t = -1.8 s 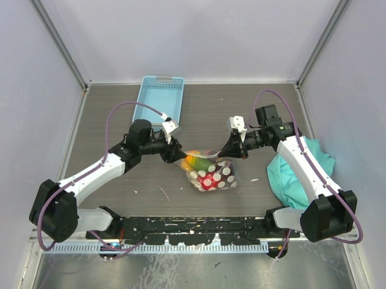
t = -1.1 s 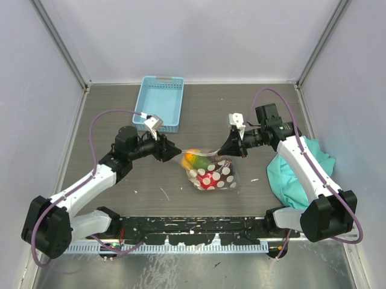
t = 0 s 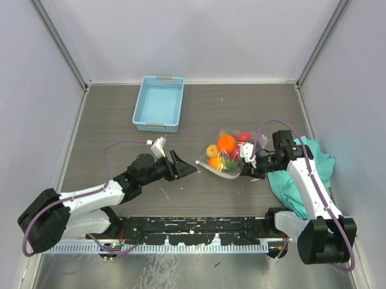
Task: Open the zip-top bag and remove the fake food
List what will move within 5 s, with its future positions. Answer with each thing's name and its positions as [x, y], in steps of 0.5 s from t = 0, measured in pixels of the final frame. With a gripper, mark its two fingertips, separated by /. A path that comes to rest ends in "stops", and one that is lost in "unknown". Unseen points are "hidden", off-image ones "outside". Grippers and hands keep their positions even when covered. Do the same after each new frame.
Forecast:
clear polka-dot zip-top bag: [232, 154] [231, 157] [234, 155] [236, 153] [235, 155] [231, 158] [227, 161] [223, 164] stops
green and orange fake mango: [220, 164] [221, 166] hidden hidden [221, 170] [216, 171] [211, 171] [207, 171] stops
round yellow fake fruit: [212, 151] [213, 153] [212, 153] [212, 153] hidden hidden hidden [198, 156] stops
fake orange: [226, 144] [226, 144] [226, 144] [226, 144] [226, 143] hidden hidden hidden [215, 146] stops
red fake fruit: [236, 152] [236, 154] [237, 152] [238, 151] [238, 150] [235, 153] [231, 156] [228, 158] stops
dark purple fake fruit: hidden hidden hidden [253, 149] [253, 150] [249, 155] [245, 161] [242, 166] stops
robot's left gripper: [188, 170]/[195, 168] [183, 170]/[191, 167] [177, 174]/[183, 170] [173, 178]/[180, 173] [189, 179]/[194, 177] [197, 169]/[203, 167] [195, 173]/[203, 169] [196, 172]/[206, 168] [199, 172]/[209, 168] [202, 173]/[214, 168] [206, 170]/[215, 167]
robot's right gripper: [240, 173]/[240, 172] [240, 179]/[239, 157] [213, 181]/[214, 161] [217, 167]/[218, 162] [214, 163]/[214, 163] [203, 162]/[203, 162] stops

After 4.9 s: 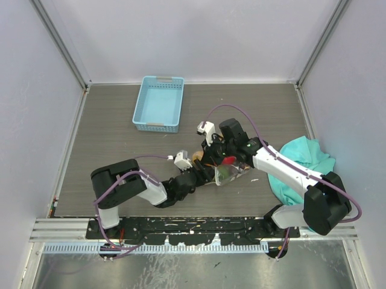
green and orange fake mango: [207, 172] [207, 173] [209, 173] [206, 174] [199, 173] [188, 168] [177, 158] [167, 148] [159, 137] [156, 129] [157, 120]
round yellow fake fruit: [199, 158] [200, 157] [201, 160] [207, 166] [211, 170] stops
fake orange: [215, 146] [214, 148] [212, 150] [212, 152] stops
robot's left gripper: [206, 171]/[215, 167] [204, 171]/[213, 169] [202, 172]/[210, 170] [198, 174]/[207, 172] [190, 171]/[199, 170] [178, 166]/[186, 166] [164, 155]/[172, 154] [151, 147]/[160, 144] [149, 138]/[157, 133] [146, 131]/[153, 126] [147, 122]/[154, 115]
robot's right gripper: [202, 161]/[202, 161] [205, 161]/[205, 161] [208, 159]/[208, 159] stops

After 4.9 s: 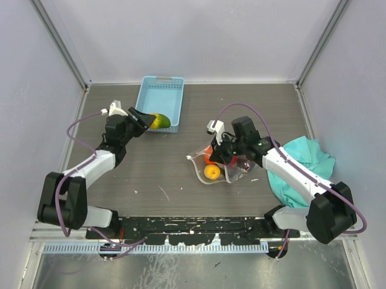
green and orange fake mango: [157, 121] [157, 114] [158, 107] [152, 108] [153, 100] [157, 96] stops
robot's left gripper: [147, 123]/[154, 117] [150, 112]/[156, 105] [150, 108]/[157, 100] [142, 106]/[155, 94] [156, 128]/[168, 121] [172, 157]/[181, 156] [192, 171]/[202, 175] [204, 167]/[215, 175] [206, 164]/[220, 173] [204, 164]/[219, 172] [205, 164]/[216, 169]

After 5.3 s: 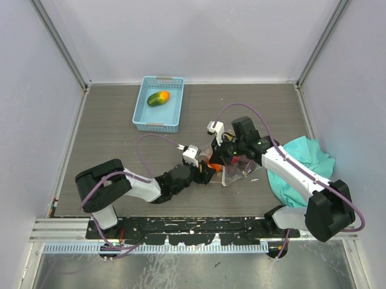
round yellow fake fruit: [204, 170] [201, 172] [196, 172] [188, 168] [182, 164] hidden [165, 133] [164, 128] [161, 119] [158, 111] [157, 108]
robot's left gripper: [204, 165]/[214, 169] [200, 168]/[210, 171] [195, 169]/[205, 172] [187, 164]/[197, 166] [175, 156]/[186, 158] [166, 147]/[176, 146] [163, 135]/[173, 133] [160, 125]/[170, 122] [159, 116]/[169, 111] [152, 112]/[163, 107] [144, 106]/[162, 101]

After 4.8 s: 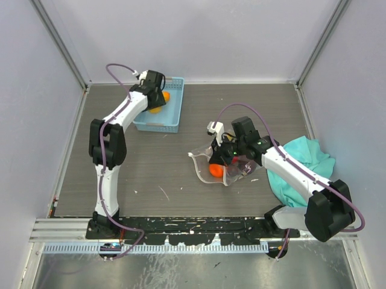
round yellow fake fruit: [155, 107] [162, 108] stops
robot's left gripper: [149, 109]/[160, 105] [140, 105]/[159, 102] [145, 115]/[164, 111] [170, 155]/[183, 155] [192, 176]/[202, 180] [204, 173]/[216, 179] [205, 171]/[220, 178] stops
robot's right gripper: [210, 161]/[210, 161] [210, 161]/[210, 161] [210, 162]/[210, 162] [210, 164]/[210, 164] [210, 165]/[210, 165] [209, 166]/[209, 166] [213, 163]/[217, 152] [231, 149]/[231, 148] [223, 160]/[224, 160] [224, 167]/[224, 167] [222, 169]/[222, 169]

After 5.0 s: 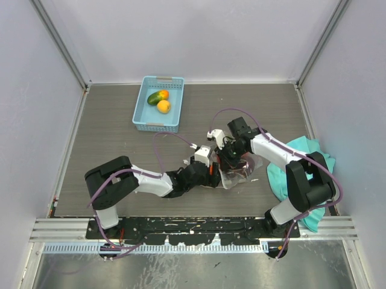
fake orange: [212, 170] [210, 175] [205, 178] [198, 175] [187, 168] [177, 159] [172, 150] [167, 141] [162, 126] [157, 112] [153, 109]
robot's left gripper: [207, 171]/[220, 175] [205, 175]/[218, 179] [201, 180]/[213, 183] [195, 177]/[207, 180] [183, 168]/[195, 170] [174, 161]/[185, 161] [168, 152]/[178, 151] [165, 141]/[175, 138] [161, 123]/[173, 117] [150, 116]/[164, 109] [144, 111]/[162, 106]

